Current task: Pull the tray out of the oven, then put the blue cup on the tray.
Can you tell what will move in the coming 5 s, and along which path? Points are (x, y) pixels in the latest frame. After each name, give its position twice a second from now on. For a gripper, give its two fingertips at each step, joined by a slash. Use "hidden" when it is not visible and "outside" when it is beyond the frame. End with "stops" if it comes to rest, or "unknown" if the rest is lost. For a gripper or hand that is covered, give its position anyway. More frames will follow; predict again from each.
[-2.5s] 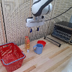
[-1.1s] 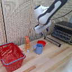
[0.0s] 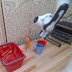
gripper: (52, 31)/(49, 36) (54, 30)/(51, 35) (57, 28)/(53, 33) (59, 28)/(55, 33) (62, 30)/(58, 34) (65, 31)/(61, 35) (66, 32)/(62, 36) (64, 31)/(61, 35) (64, 33)/(64, 34) (64, 33)/(64, 33) (61, 34)/(61, 34)

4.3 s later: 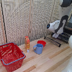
dark metal oven tray: (65, 32) (64, 32) (62, 33) (61, 34) stops
gripper: (64, 33)/(64, 33) (63, 33)/(62, 34) (59, 34)/(59, 34) (57, 35)/(57, 36) (57, 33)/(55, 35) (58, 29)/(54, 33) (59, 29)/(54, 33) (59, 31)/(53, 33) (56, 32)/(49, 34) (51, 34)/(45, 34) (46, 39)/(40, 39)

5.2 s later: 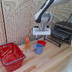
blue cup: (39, 49) (39, 49) (39, 49) (39, 49) (39, 49) (41, 49) (40, 44) (39, 39) (39, 32) (43, 25) (47, 22)
gripper: (45, 40)/(39, 40) (46, 40)/(39, 40) (49, 44)/(42, 44) (50, 47)/(43, 48) (49, 48)/(44, 49) (46, 48)/(45, 48) (46, 45)/(45, 45) (44, 38)/(44, 38) (43, 32)/(43, 32) (47, 25)/(47, 25) (51, 23)/(51, 23)

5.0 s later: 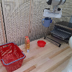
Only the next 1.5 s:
blue cup: (47, 22) (52, 23) (56, 26) (56, 30)
gripper: (51, 23)/(51, 23) (57, 23)/(57, 23) (62, 27)/(61, 27) (61, 31)/(60, 31)

